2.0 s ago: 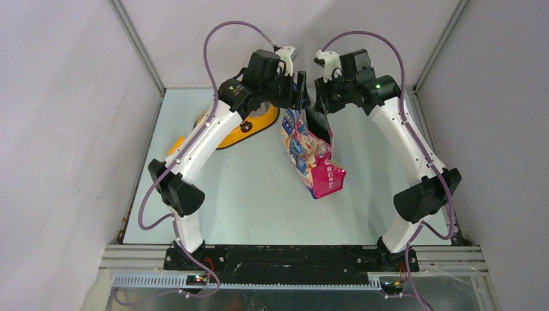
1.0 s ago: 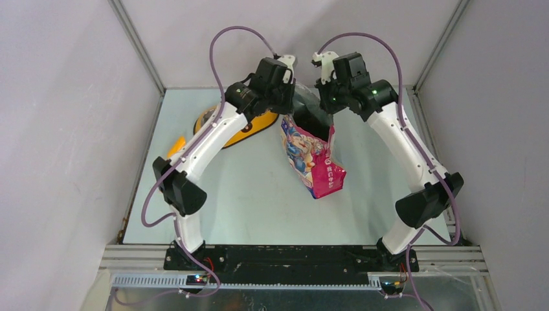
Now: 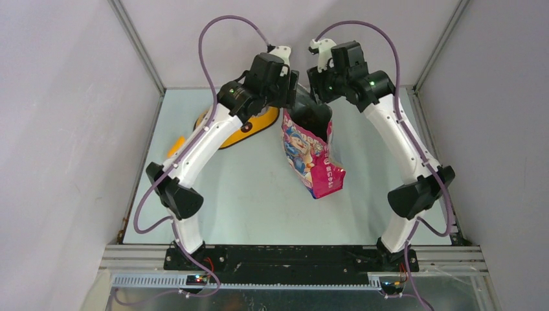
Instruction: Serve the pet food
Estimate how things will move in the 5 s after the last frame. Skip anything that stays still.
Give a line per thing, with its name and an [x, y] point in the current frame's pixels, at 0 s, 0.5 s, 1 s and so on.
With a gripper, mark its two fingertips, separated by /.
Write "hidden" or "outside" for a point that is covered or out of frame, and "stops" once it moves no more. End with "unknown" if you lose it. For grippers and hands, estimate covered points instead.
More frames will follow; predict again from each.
pink pet food bag: [311, 143] [311, 143] [315, 140] [320, 138] [323, 134] [323, 135] [323, 135] [323, 135] [323, 135] [321, 136] [316, 140]
robot's left gripper: [276, 94]/[294, 98] [287, 101]/[289, 102] [294, 99]/[294, 99] [288, 90]/[311, 98] [299, 93]/[321, 103] [299, 111]/[320, 121] [302, 90]/[317, 115] [312, 110]/[303, 138] [312, 130]/[312, 130] [305, 134]/[305, 134] [300, 139]/[300, 139]
robot's right gripper: [311, 96]/[320, 92] [311, 101]/[313, 100] [331, 94]/[331, 94] [342, 94]/[342, 94] [344, 88]/[344, 88] [338, 92]/[348, 88] [341, 95]/[354, 88] [354, 100]/[368, 93] [362, 110]/[376, 104] [359, 110]/[373, 104] [346, 101]/[359, 94]

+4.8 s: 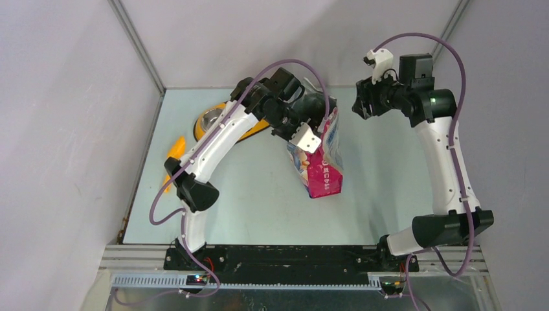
pink pet food bag: [317, 139] [315, 141] [314, 142] [314, 143] [314, 143] [314, 143] [320, 142] [325, 142] [337, 140] [344, 137] [347, 137]
robot's left gripper: [300, 138]/[300, 138] [300, 140]/[300, 140] [300, 141]/[300, 141] [305, 123]/[299, 138] [313, 130]/[304, 148] [311, 134]/[306, 143] [310, 133]/[303, 147] [310, 139]/[310, 139] [334, 136]/[334, 136] [343, 118]/[339, 135] [312, 91]/[313, 123]
robot's right gripper: [353, 108]/[366, 101] [329, 107]/[342, 96] [338, 124]/[342, 91] [326, 107]/[345, 88] [325, 113]/[341, 103] [332, 110]/[338, 107] [329, 109]/[335, 106] [338, 107]/[338, 107] [359, 101]/[359, 101] [361, 99]/[361, 99] [355, 91]/[368, 86]

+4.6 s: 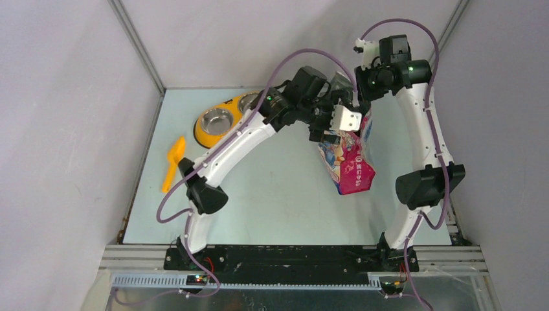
orange plastic scoop: [174, 162] [174, 162] [174, 162] [174, 162] [174, 162] [175, 162] [175, 162] [191, 154] [231, 159] [258, 175] [263, 182]
robot's left gripper: [340, 109]/[335, 137] [290, 87]/[296, 119] [182, 119]/[207, 132] [158, 152]/[184, 157] [161, 161]/[184, 164] [165, 167]/[184, 168] [175, 170]/[178, 170] [176, 160]/[179, 160] [229, 164]/[231, 167] [253, 185]/[253, 188] [259, 192]/[259, 196]
robot's right gripper: [357, 99]/[360, 98] [356, 89]/[373, 83] [372, 119]/[402, 103] [353, 150]/[374, 130] [350, 153]/[370, 132] [354, 151]/[374, 131] [353, 152]/[373, 132] [348, 152]/[366, 130] [322, 175]/[327, 146] [300, 173]/[302, 144] [285, 178]/[286, 152]

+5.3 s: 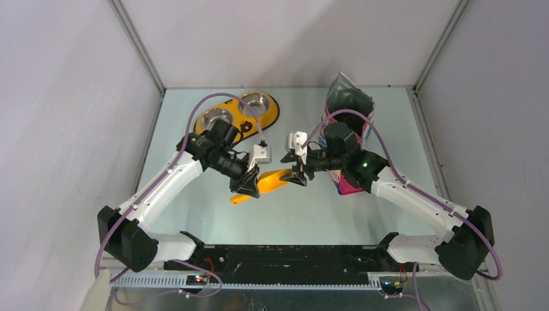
orange plastic scoop: [265, 185] [265, 184] [274, 164] [284, 144] [286, 137] [285, 138] [282, 138] stops
robot's left gripper: [259, 193]/[259, 196] [260, 191]/[260, 195] [244, 162]/[252, 186] [232, 132]/[248, 146] [252, 141]/[256, 151] [263, 140]/[262, 146] stops
robot's right gripper: [279, 178]/[280, 163] [278, 169]/[278, 169] [287, 159]/[287, 158] [304, 134]/[304, 134] [308, 130]/[309, 130] [307, 133]/[308, 133] [304, 133]/[304, 133] [297, 136]/[297, 136] stops

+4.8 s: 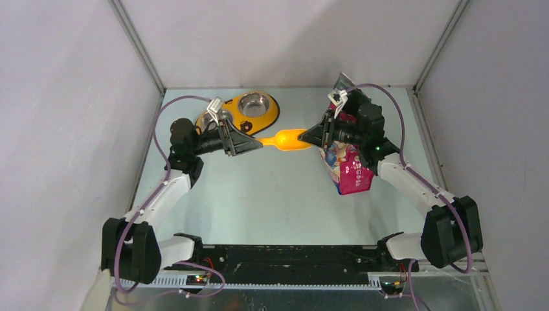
orange plastic scoop: [279, 140] [278, 140] [276, 141] [276, 141] [274, 143] [256, 127] [247, 133] stops
robot's left gripper: [261, 142]/[262, 144] [260, 141]/[262, 142] [259, 141]/[260, 142] [259, 141]/[260, 142] [259, 143]/[260, 144] [240, 124]/[242, 125] [232, 137]/[235, 139] stops
robot's right gripper: [299, 136]/[300, 136] [298, 136]/[299, 136] [297, 136]/[297, 136] [295, 137]/[296, 137] [294, 138]/[299, 134] [311, 130]/[322, 113] [352, 93]/[377, 81] [355, 111]/[373, 105] [355, 111]/[369, 105] [363, 114]/[365, 113] [376, 109]/[376, 109]

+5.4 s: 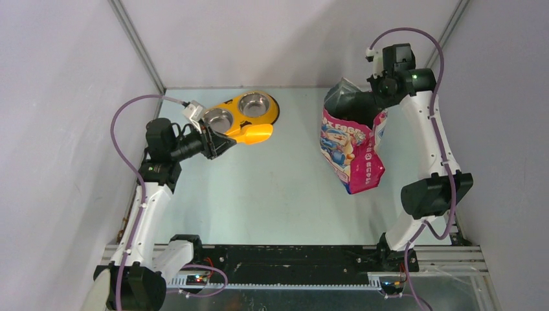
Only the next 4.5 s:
pink pet food bag: [353, 136] [352, 138] [353, 138] [353, 138] [353, 138] [351, 139] [341, 144] [330, 148] [324, 151] [316, 154]
robot's right gripper: [383, 104]/[383, 104] [367, 107]/[367, 107] [356, 106]/[371, 99] [364, 107]/[390, 94] [359, 121]/[382, 112] [370, 119]/[371, 119] [344, 127]/[344, 127] [320, 138]/[320, 138] [310, 138]/[310, 138] [298, 137]/[298, 137]

